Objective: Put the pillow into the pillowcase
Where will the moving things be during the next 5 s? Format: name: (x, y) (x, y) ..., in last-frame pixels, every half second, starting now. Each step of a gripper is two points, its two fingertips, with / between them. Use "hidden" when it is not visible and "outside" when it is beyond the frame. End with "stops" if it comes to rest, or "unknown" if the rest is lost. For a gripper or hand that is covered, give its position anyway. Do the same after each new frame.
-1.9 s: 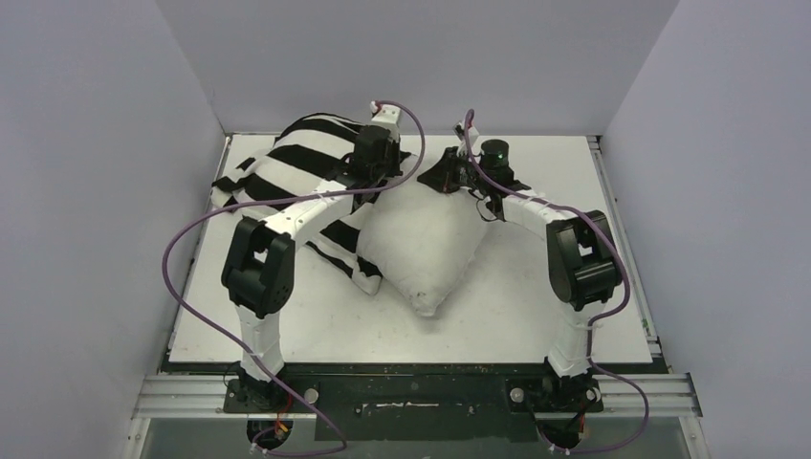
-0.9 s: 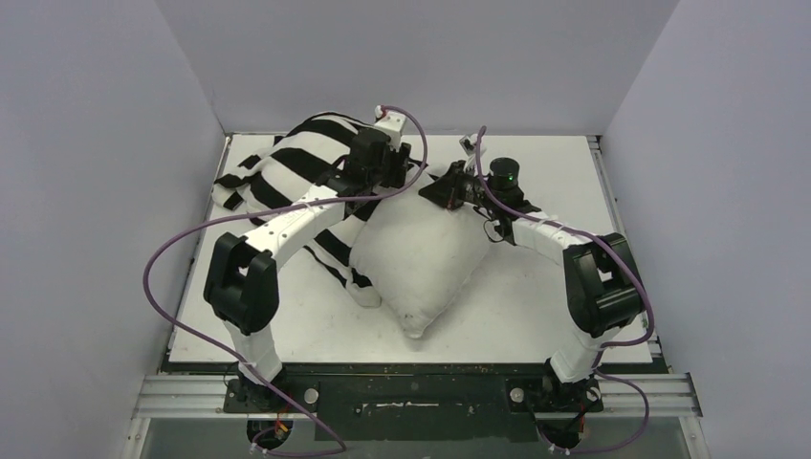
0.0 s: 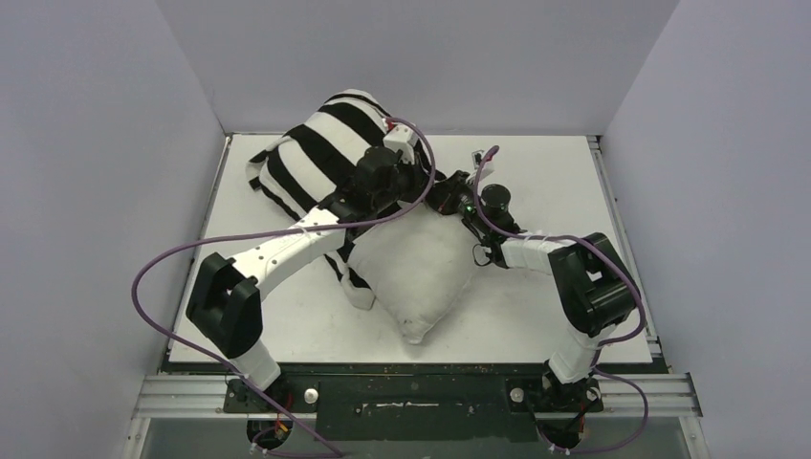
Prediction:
white pillow: (376, 214) (386, 213) (395, 213) (388, 215) (385, 216) (386, 215) (387, 214) (386, 212) (386, 203) (377, 196) (371, 201)
black and white striped pillowcase: (333, 172) (361, 166) (361, 170) (361, 170) (361, 170) (361, 171) (361, 171) (361, 171) (359, 164) (342, 162) (329, 168)
robot's left gripper: (433, 180)/(435, 181) (439, 198)/(441, 198) (388, 167)/(404, 168) (337, 237)/(351, 232) (334, 246)/(347, 239) (329, 227)/(342, 221) (329, 253)/(338, 247) (336, 256)/(347, 249) (351, 234)/(353, 233) (356, 232)/(359, 232) (358, 260)/(363, 259)
robot's right gripper: (418, 188)/(420, 188) (431, 187)/(435, 189) (441, 179)/(470, 180) (378, 224)/(412, 205) (367, 236)/(399, 209) (367, 227)/(402, 203) (350, 239)/(380, 209) (363, 237)/(375, 224) (373, 221)/(376, 219) (374, 185)/(377, 185) (365, 202)/(373, 200)

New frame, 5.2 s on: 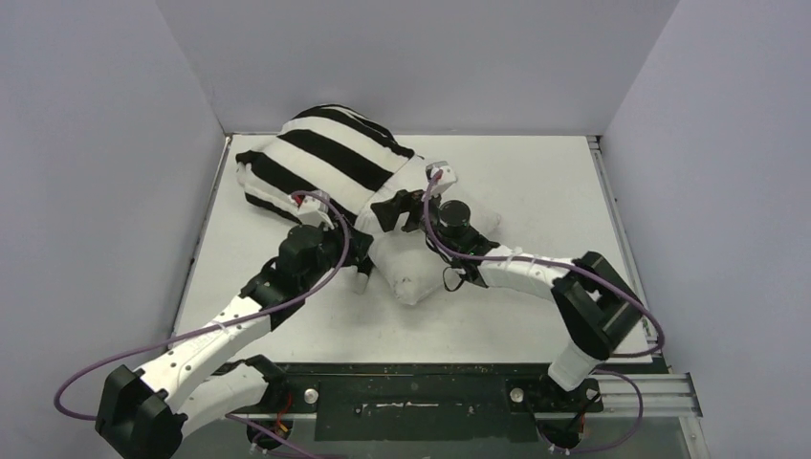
white pillow: (370, 203) (370, 204) (370, 204) (371, 204) (366, 210) (360, 213) (357, 213) (356, 213) (363, 210) (376, 207) (384, 208)
black and white striped pillowcase: (326, 169) (326, 171) (326, 171) (324, 174) (318, 176) (314, 178) (313, 179) (313, 179) (327, 170) (347, 160) (349, 162)
robot's left gripper: (357, 238)/(371, 237) (349, 197)/(385, 200) (367, 186)/(400, 194) (380, 151)/(411, 157) (371, 155)/(397, 159) (366, 160)/(389, 166) (384, 155)/(398, 158) (386, 166)/(389, 166) (420, 165)/(422, 166) (428, 183)/(430, 183) (371, 154)/(385, 153)
robot's right gripper: (374, 204)/(403, 196) (429, 204)/(467, 198) (461, 204)/(500, 202) (450, 169)/(476, 172) (406, 185)/(412, 184) (402, 188)/(404, 188) (394, 189)/(397, 189) (396, 190)/(399, 189) (401, 175)/(403, 175) (412, 177)/(414, 179) (433, 165)/(459, 170)

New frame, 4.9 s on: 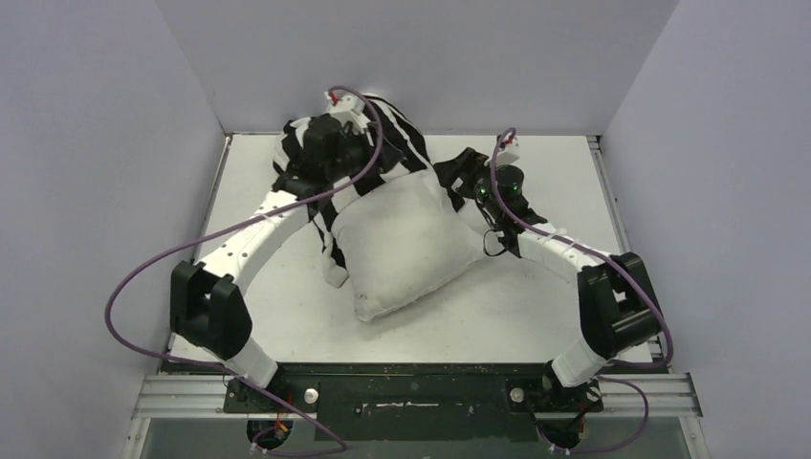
white pillow: (384, 208) (383, 208) (384, 202) (383, 199) (384, 200) (384, 207) (385, 215) (385, 223) (385, 226) (389, 224) (393, 221)
black and white striped pillowcase: (348, 162) (352, 161) (355, 161) (352, 160) (347, 162) (342, 171) (336, 181) (331, 192) (330, 192) (336, 188) (343, 186)
robot's left gripper: (388, 155)/(402, 155) (331, 204)/(345, 200) (341, 200)/(343, 200) (354, 206)/(356, 206) (355, 225)/(356, 225) (370, 183)/(371, 182) (409, 177)/(410, 177) (388, 142)/(407, 144) (371, 228)/(395, 240) (366, 238)/(379, 246) (458, 246)/(460, 248)
robot's right gripper: (435, 166)/(458, 173) (371, 204)/(406, 187) (381, 198)/(385, 196) (387, 188)/(390, 188) (383, 190)/(386, 190) (389, 177)/(391, 178) (398, 209)/(399, 210) (424, 202)/(425, 204) (424, 200)/(425, 202) (425, 201)/(426, 202) (435, 205)/(436, 207)

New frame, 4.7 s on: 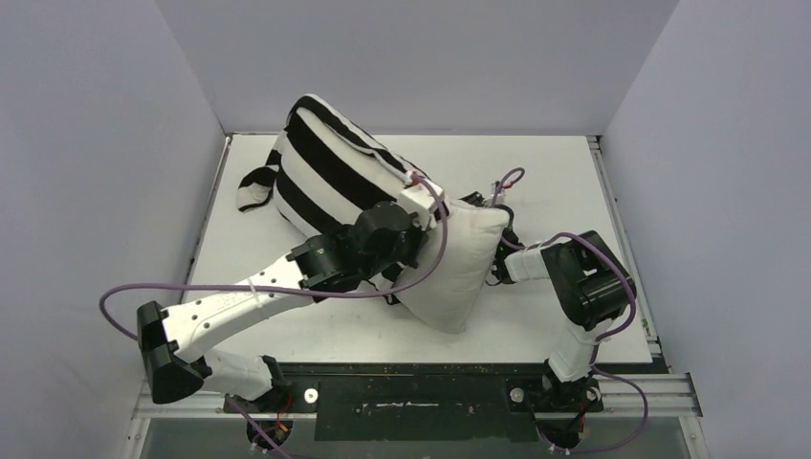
white pillow: (392, 222) (394, 221) (414, 221) (406, 212) (405, 213) (390, 211) (377, 217) (370, 224) (370, 224) (369, 221) (380, 217)
black and white striped pillowcase: (341, 186) (346, 185) (358, 191) (361, 178) (361, 179) (356, 190) (337, 210) (333, 221) (333, 222) (332, 221) (341, 206)
robot's left gripper: (425, 236)/(428, 238) (457, 222)/(459, 224) (436, 176)/(455, 184) (402, 241)/(422, 251) (402, 232)/(417, 239) (447, 248)/(450, 249) (422, 251)/(437, 259) (346, 200)/(379, 203) (305, 239)/(339, 229) (302, 250)/(333, 238) (261, 166)/(302, 159)
robot's right gripper: (430, 204)/(431, 206) (438, 201)/(439, 204) (502, 174)/(519, 197) (514, 201)/(540, 220) (473, 246)/(496, 261) (460, 231)/(472, 246) (461, 220)/(477, 235) (437, 226)/(471, 207) (411, 293)/(414, 250) (434, 265)/(431, 252) (393, 242)/(394, 237)

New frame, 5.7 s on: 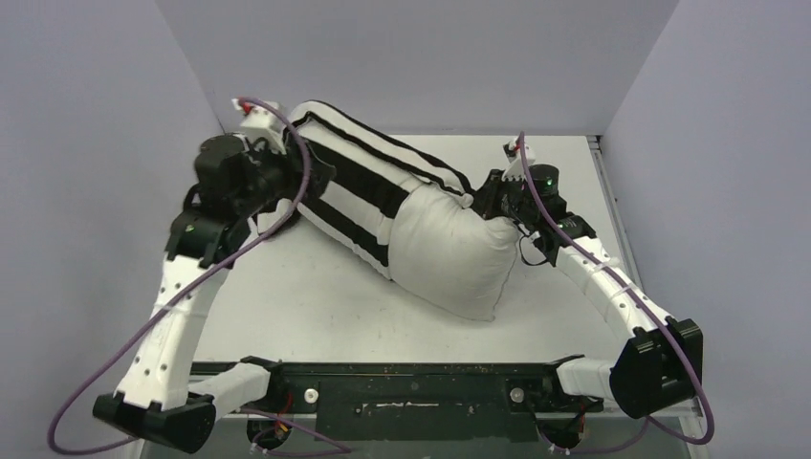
white pillow: (399, 213) (401, 218) (403, 228) (407, 242) (411, 244) (405, 239) (399, 232) (398, 227) (397, 225) stops
black and white striped pillowcase: (356, 179) (351, 174) (350, 181) (351, 198) (353, 205) (354, 201) (358, 193) (360, 188) (359, 186) (359, 183) (359, 179)
robot's left gripper: (305, 162)/(334, 167) (369, 184)/(393, 194) (419, 187)/(423, 189) (446, 221)/(448, 223) (418, 175)/(437, 184) (422, 220)/(424, 221) (456, 217)/(458, 219) (422, 202)/(431, 205) (357, 198)/(372, 201) (341, 238)/(352, 235) (346, 233)/(357, 232)
robot's right gripper: (464, 201)/(468, 201) (460, 199)/(463, 198) (460, 205)/(464, 205) (466, 216)/(472, 217) (472, 192)/(503, 192) (442, 238)/(466, 238) (452, 214)/(455, 215) (451, 199)/(457, 206) (426, 222)/(455, 217) (373, 271)/(403, 243) (401, 246)/(404, 244)

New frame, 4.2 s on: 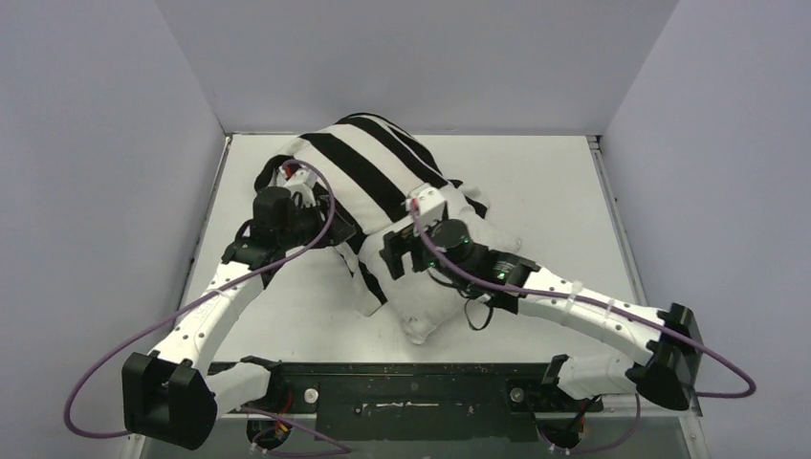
black and white striped pillowcase: (359, 185) (359, 181) (359, 178) (359, 174) (359, 173) (357, 179) (352, 187) (347, 194) (344, 199) (343, 196) (346, 188)
robot's left gripper: (340, 230)/(354, 229) (345, 238)/(354, 236) (359, 234)/(371, 235) (370, 224)/(382, 227) (379, 219)/(381, 220) (401, 247)/(403, 247) (400, 259)/(403, 259) (415, 223)/(437, 228) (415, 189)/(439, 195) (423, 176)/(426, 176) (459, 184)/(462, 184)
robot's right gripper: (382, 252)/(416, 230) (389, 259)/(400, 249) (400, 244)/(403, 242) (399, 241)/(402, 240) (403, 235)/(406, 234) (400, 230)/(403, 231) (400, 235)/(415, 236) (464, 183)/(496, 184) (457, 184)/(479, 185) (447, 197)/(451, 197) (433, 183)/(434, 184)

